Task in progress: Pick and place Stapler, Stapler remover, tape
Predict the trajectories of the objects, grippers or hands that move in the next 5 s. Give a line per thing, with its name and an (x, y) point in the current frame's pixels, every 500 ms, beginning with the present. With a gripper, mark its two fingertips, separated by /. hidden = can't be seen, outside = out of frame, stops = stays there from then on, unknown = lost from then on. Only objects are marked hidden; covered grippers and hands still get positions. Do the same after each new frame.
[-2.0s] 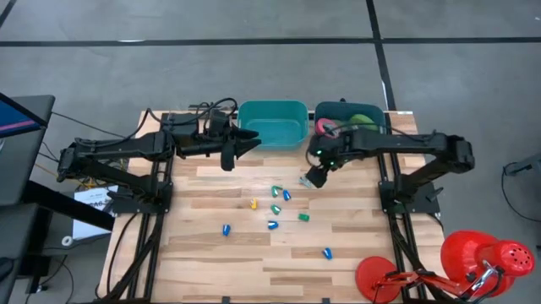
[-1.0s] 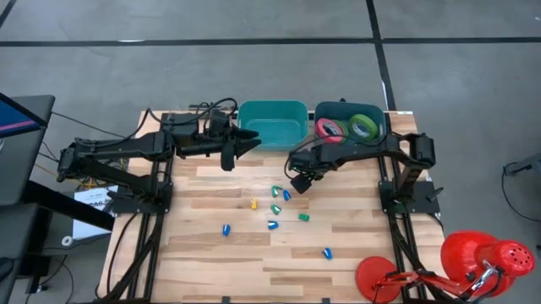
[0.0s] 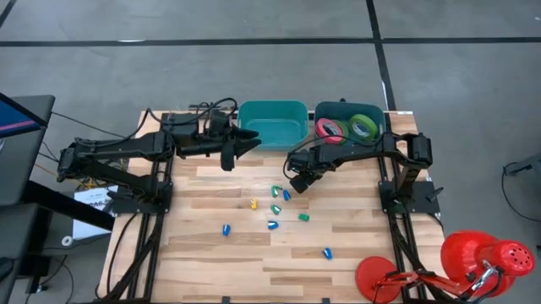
robot's left gripper: (259, 135)/(261, 141) (259, 135)/(261, 141) (259, 135)/(261, 141) (259, 135)/(261, 141) (259, 135)/(261, 141) (259, 135)/(261, 141) (259, 134)/(261, 141) (259, 134)/(261, 141) (260, 139)/(261, 146) (262, 146)/(261, 157) (267, 149)/(266, 161)
robot's right gripper: (307, 177)/(310, 175) (307, 176)/(309, 174) (305, 176)/(310, 173) (306, 175)/(310, 172) (306, 176)/(309, 174) (307, 176)/(307, 176) (307, 175)/(307, 175) (303, 162)/(303, 162) (292, 145)/(292, 144) (289, 142)/(289, 142) (283, 145)/(283, 145)

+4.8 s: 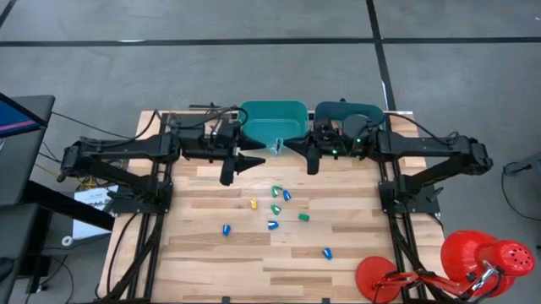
light blue binder clip: (277, 147) (276, 149) (276, 150) (276, 150) (276, 151) (276, 151) (276, 152) (276, 152) (272, 147) (263, 134) (240, 116)
robot's left gripper: (266, 147)/(265, 161) (267, 149)/(267, 160) (268, 147)/(267, 158) (270, 150)/(270, 159) (271, 151)/(271, 160) (271, 153)/(271, 158) (271, 155)/(271, 156) (271, 155)/(271, 155) (271, 155)/(271, 155) (260, 139)/(260, 139) (239, 119)/(239, 119)
robot's right gripper: (284, 143)/(284, 143) (283, 145)/(283, 145) (283, 147)/(283, 147) (283, 147)/(283, 147) (283, 147)/(283, 147) (283, 147)/(283, 147) (283, 148)/(283, 148) (283, 149)/(283, 148) (283, 152)/(284, 146) (290, 151)/(291, 145) (290, 152)/(291, 147)

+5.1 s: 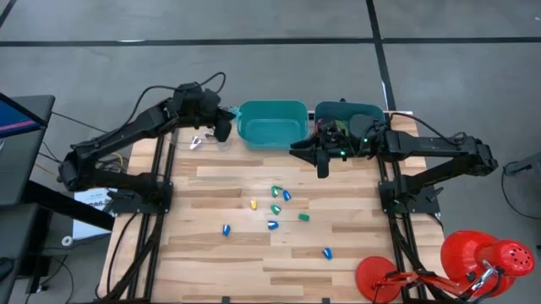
light blue binder clip: (236, 112) (225, 108) hidden hidden hidden hidden hidden hidden hidden hidden hidden
robot's left gripper: (235, 116)/(235, 116) (218, 110)/(218, 111) (211, 128)/(211, 128) (211, 129)/(211, 129) (209, 128)/(214, 131) (218, 124)/(223, 129) (230, 137)/(234, 144) (239, 151)/(240, 162) stops
robot's right gripper: (291, 152)/(291, 148) (291, 154)/(291, 149) (291, 153)/(291, 148) (291, 154)/(292, 149) (291, 154)/(292, 149) (292, 158)/(293, 153) (298, 177)/(298, 169) (310, 199)/(309, 185) (311, 215)/(309, 200) (308, 225)/(307, 210) (307, 227)/(307, 213)

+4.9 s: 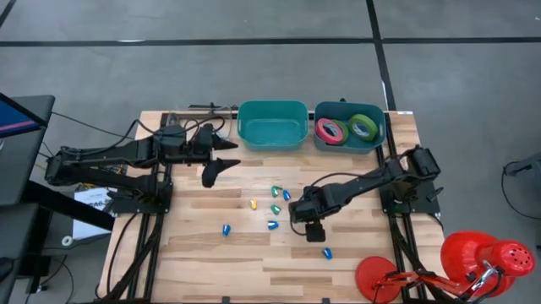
robot's right gripper: (308, 227)/(307, 213) (305, 223)/(305, 212) (304, 219)/(304, 216) (302, 217)/(302, 213) (297, 187)/(298, 184) (291, 155)/(292, 152) (282, 132)/(284, 129) (283, 133)/(285, 131) (282, 134)/(286, 131) (280, 137)/(288, 130) (282, 151)/(286, 141)

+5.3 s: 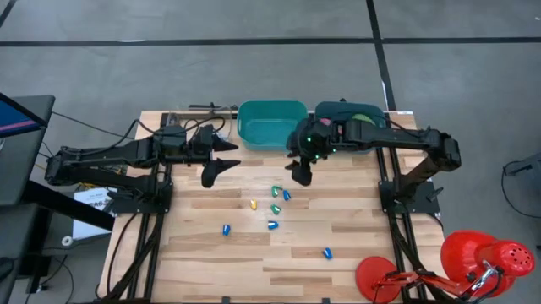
robot's left gripper: (239, 148)/(240, 162) (239, 171)/(237, 185) (234, 201)/(232, 215) (232, 217)/(236, 228) (224, 222)/(232, 231) (219, 226)/(230, 232) (218, 226)/(230, 230) (218, 225)/(229, 229) (221, 226)/(227, 228) (223, 227)/(227, 228) (225, 228)/(229, 229)
robot's right gripper: (286, 169)/(288, 158) (287, 177)/(288, 168) (290, 178)/(291, 170) stops

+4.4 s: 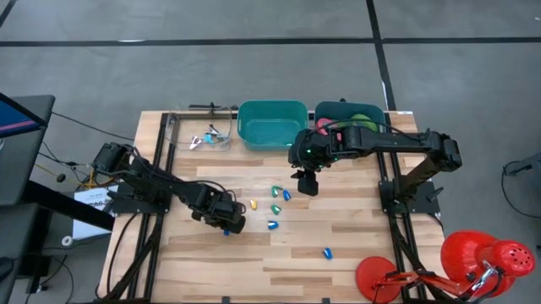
robot's left gripper: (223, 227)/(227, 228) (224, 226)/(228, 227) (227, 225)/(230, 225) (232, 223)/(232, 223) (235, 226)/(235, 226) (239, 239)/(239, 239) (233, 246)/(232, 249) (230, 225)/(229, 243) (230, 219)/(229, 240) stops
robot's right gripper: (292, 177)/(292, 169) (292, 177)/(292, 169) (292, 177)/(292, 169) (297, 175)/(296, 167) (312, 163)/(312, 162) (317, 163)/(317, 163) stops

